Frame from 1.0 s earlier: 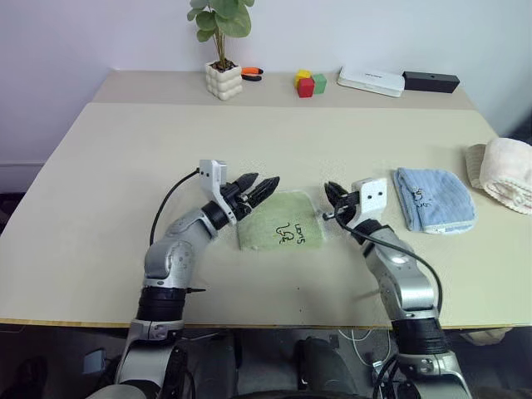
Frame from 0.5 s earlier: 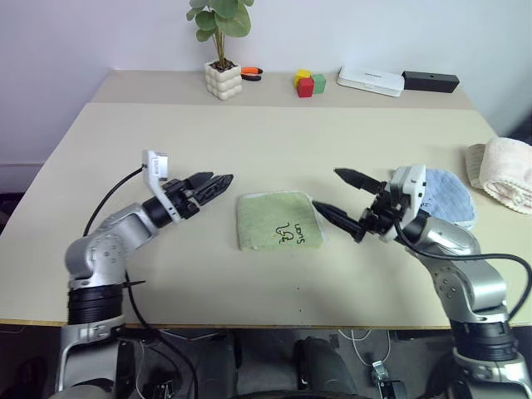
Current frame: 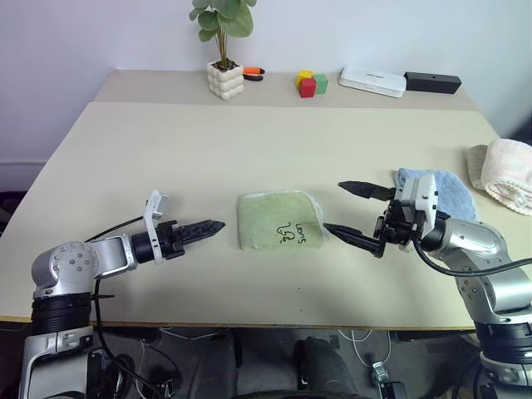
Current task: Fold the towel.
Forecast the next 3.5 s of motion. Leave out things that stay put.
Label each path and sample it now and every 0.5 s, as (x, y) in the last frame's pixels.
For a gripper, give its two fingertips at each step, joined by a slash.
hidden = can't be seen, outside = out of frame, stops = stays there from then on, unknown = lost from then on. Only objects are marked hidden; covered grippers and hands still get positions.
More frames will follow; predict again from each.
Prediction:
light green towel: (281, 220) (288, 219) (295, 218) (287, 210) (228, 181) (127, 180) (136, 185) (138, 185)
left gripper: (225, 224)/(214, 221) (244, 223)/(234, 221) (262, 222)/(255, 221) (261, 212)/(257, 213) (199, 185)/(195, 187) (104, 197)/(105, 199) (137, 205)/(136, 209) (150, 200)/(145, 207)
right gripper: (338, 184)/(322, 224) (337, 185)/(321, 225) (336, 187)/(320, 226) (336, 187)/(320, 224) (338, 181)/(322, 219) (341, 189)/(328, 226) (348, 196)/(337, 234) (352, 196)/(339, 233)

